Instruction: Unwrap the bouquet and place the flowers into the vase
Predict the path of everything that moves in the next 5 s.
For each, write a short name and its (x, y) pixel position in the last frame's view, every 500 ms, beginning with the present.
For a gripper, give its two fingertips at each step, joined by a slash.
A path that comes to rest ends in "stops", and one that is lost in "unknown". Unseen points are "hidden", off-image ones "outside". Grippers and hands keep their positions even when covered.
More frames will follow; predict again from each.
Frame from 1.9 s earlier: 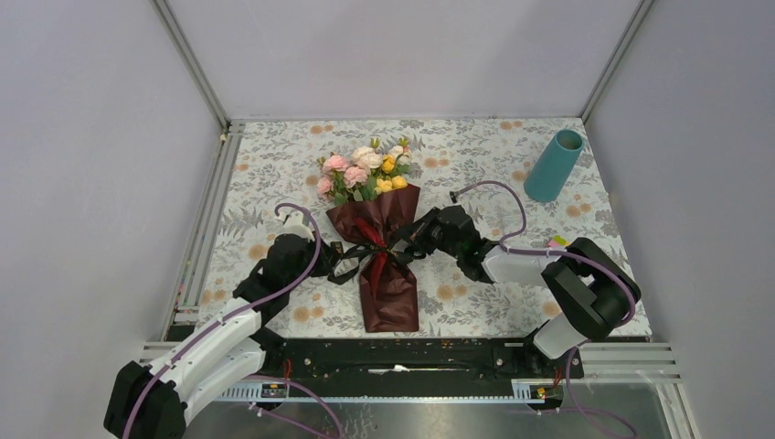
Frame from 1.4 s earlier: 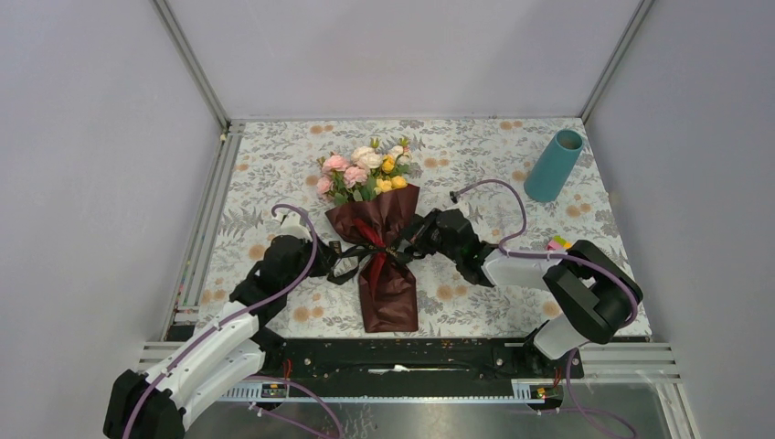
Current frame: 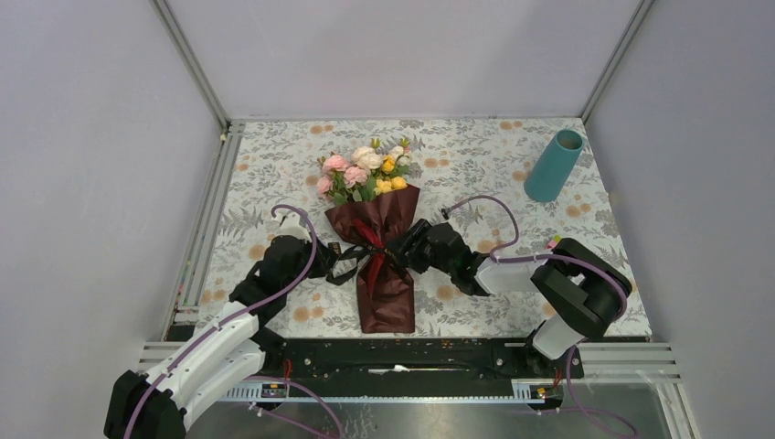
robot's left gripper: (337, 253)/(337, 253) (337, 254)/(338, 254) (337, 255)/(337, 255) (336, 254)/(337, 254) (336, 255)/(337, 254) (336, 254)/(336, 254) (336, 256)/(336, 256) (334, 254)/(335, 254) (327, 248)/(328, 248) (321, 246)/(322, 246) (314, 244)/(315, 244)
robot's right gripper: (386, 244)/(397, 254) (381, 240)/(390, 249) (385, 238)/(392, 244) (392, 236)/(394, 238) (394, 230)/(394, 231) (395, 230)/(395, 230) (405, 234)/(405, 234) (414, 236)/(414, 236) (424, 236)/(424, 236) (444, 234)/(444, 234) (457, 233)/(457, 233)

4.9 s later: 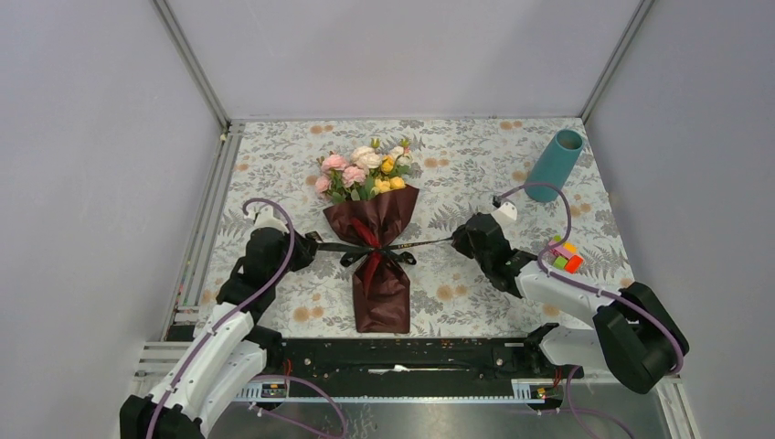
robot's left gripper: (315, 244)/(316, 244) (304, 242)/(305, 242) (295, 240)/(296, 240) (283, 239)/(283, 239) (274, 238)/(274, 238) (261, 237)/(261, 237) (257, 227)/(258, 227) (255, 218)/(256, 218) (237, 212)/(237, 211) (220, 214)/(221, 214) (198, 212)/(199, 212)
robot's right gripper: (456, 233)/(456, 233) (468, 233)/(468, 233) (480, 233)/(480, 233) (497, 233)/(497, 233) (506, 233)/(506, 233) (511, 235)/(511, 235) (515, 235)/(515, 235) (518, 239)/(518, 239) (521, 240)/(521, 240) (531, 239)/(531, 239) (548, 228)/(548, 228)

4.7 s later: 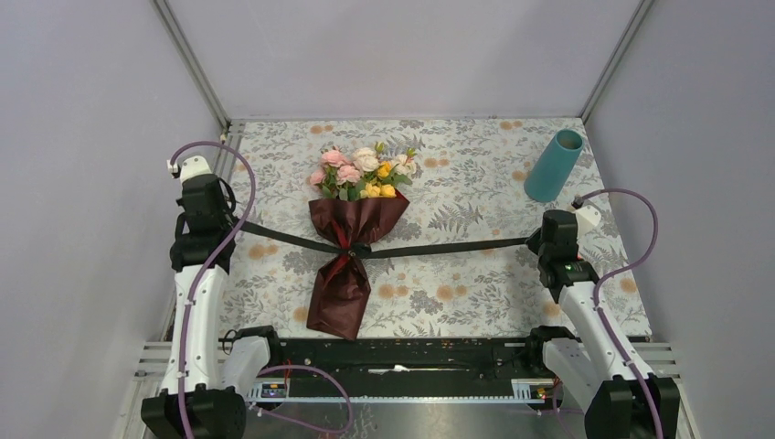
flower bouquet in maroon wrapping: (356, 234) (357, 235) (358, 235) (358, 235) (358, 235) (358, 235) (358, 235) (359, 235) (360, 235) (372, 230) (373, 229)
black ribbon: (378, 252) (381, 251) (384, 249) (386, 252) (386, 253) (386, 253) (386, 253) (386, 253) (387, 253) (393, 253) (395, 254)
robot's left gripper: (210, 212)/(210, 212) (191, 214)/(191, 214) (181, 212)/(182, 212) (196, 221)/(232, 202) (304, 240)/(336, 236) (329, 265)/(349, 262) (325, 266)/(340, 263) (327, 267)/(338, 265) (338, 268)/(339, 268) (354, 279)/(359, 279) (340, 249)/(370, 253)
robot's right gripper: (540, 235)/(540, 235) (556, 223)/(556, 223) (573, 222)/(573, 222) (551, 215)/(579, 235) (480, 220)/(505, 228) (404, 270)/(423, 268) (381, 287)/(393, 285) (377, 283)/(382, 283) (383, 283)/(383, 283) (409, 264)/(409, 264) (412, 259)/(422, 256)

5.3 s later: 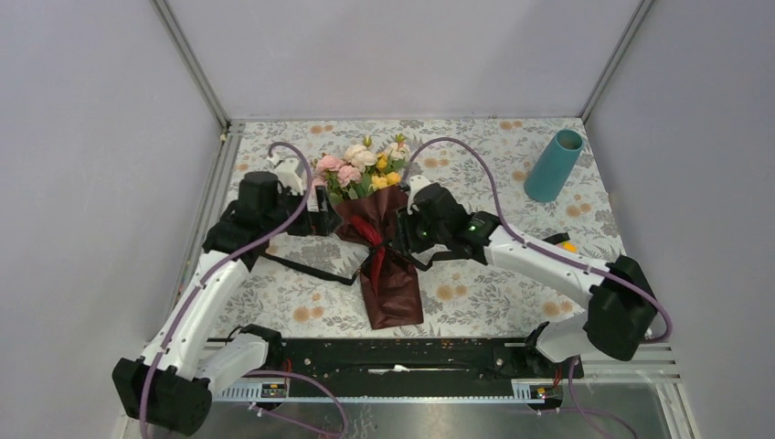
robot's left gripper: (310, 218)/(342, 220) (277, 211)/(311, 208) (278, 209)/(312, 205) (278, 207)/(312, 203) (280, 207)/(313, 204) (307, 216)/(337, 217) (347, 247)/(369, 252) (367, 254)/(381, 258) (381, 254)/(390, 258) (386, 258)/(390, 260) (388, 259)/(389, 260)
robot's right gripper: (394, 245)/(405, 240) (376, 245)/(383, 240) (379, 249)/(385, 244) (378, 247)/(384, 241) (382, 245)/(382, 245) (390, 250)/(390, 250) (395, 254)/(395, 254) stops

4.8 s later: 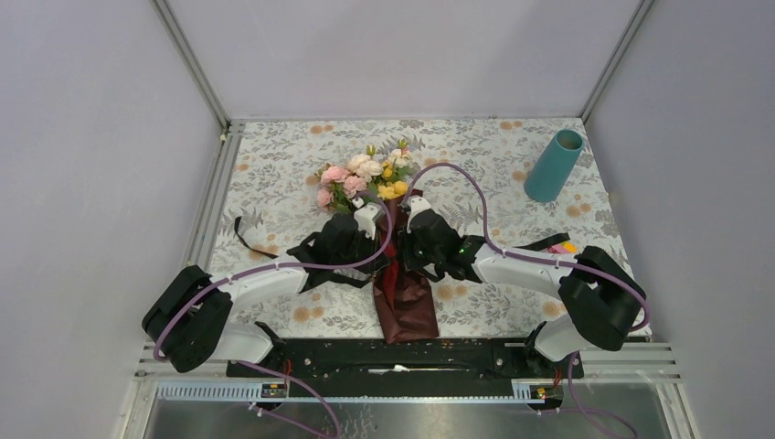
robot's right gripper: (398, 256)/(398, 256) (403, 255)/(403, 255) (403, 255)/(403, 255) (402, 256)/(402, 256) (404, 256)/(404, 256) (410, 256)/(410, 256) (410, 256)/(410, 256) (409, 256)/(409, 256) (414, 255)/(414, 255) (419, 256)/(419, 256) (418, 251)/(433, 246)

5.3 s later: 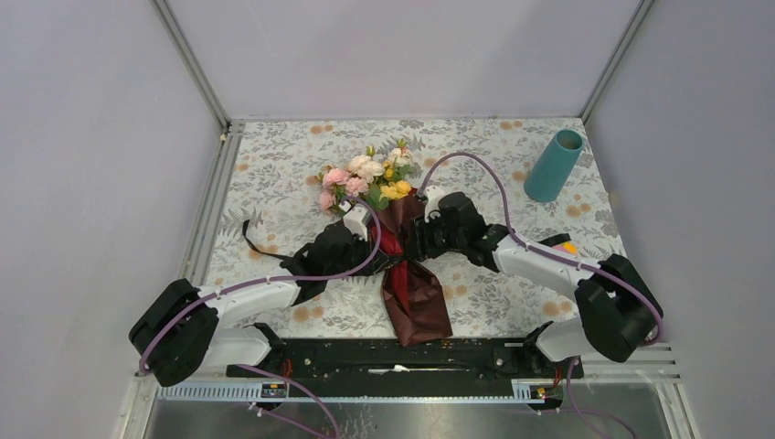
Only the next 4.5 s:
robot's left gripper: (387, 257)/(388, 257) (385, 258)/(386, 258) (382, 258)/(382, 258) (371, 263)/(371, 263) (366, 265)/(367, 265) (357, 242)/(382, 253) (397, 239)/(417, 259) (408, 249)/(418, 260) (408, 250)/(418, 261) (410, 260)/(411, 260)
robot's right gripper: (406, 251)/(416, 245) (402, 255)/(409, 250) (404, 251)/(404, 251) (421, 253)/(421, 253) (430, 254)/(430, 254) (432, 240)/(453, 237) (462, 241)/(485, 242) (466, 240)/(488, 242) (465, 242)/(487, 244) (462, 245)/(484, 247)

